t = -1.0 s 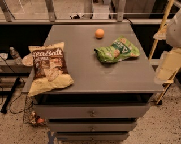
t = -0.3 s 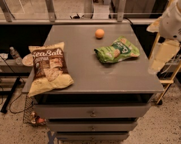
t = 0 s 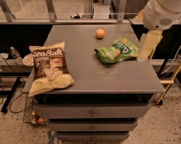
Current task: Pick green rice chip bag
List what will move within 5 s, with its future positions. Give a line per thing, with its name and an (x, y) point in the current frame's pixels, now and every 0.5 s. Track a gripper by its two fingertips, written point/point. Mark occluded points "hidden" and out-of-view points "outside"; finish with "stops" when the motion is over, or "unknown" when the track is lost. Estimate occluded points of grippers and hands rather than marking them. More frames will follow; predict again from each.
robot gripper: (141, 60)/(133, 22) (128, 55)/(121, 21) (121, 56)/(120, 25) (121, 60)/(123, 32) (124, 59)/(126, 37) (125, 55)/(127, 43) (125, 50)/(126, 47) (124, 47)/(124, 44) (122, 46)/(122, 44) (123, 48)/(124, 41) (125, 52)/(126, 35)

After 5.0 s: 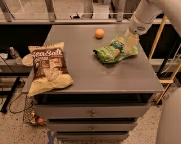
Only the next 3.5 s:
green rice chip bag: (116, 51) (116, 51) (116, 51) (116, 51) (115, 52) (118, 47) (119, 39) (117, 37)
robot gripper: (125, 52)/(126, 35) (125, 58)/(124, 31) (123, 62)/(121, 33) (121, 62)/(120, 39) (120, 60)/(120, 46) (123, 52)/(123, 44) (124, 42)/(124, 36) (122, 39)/(122, 33)

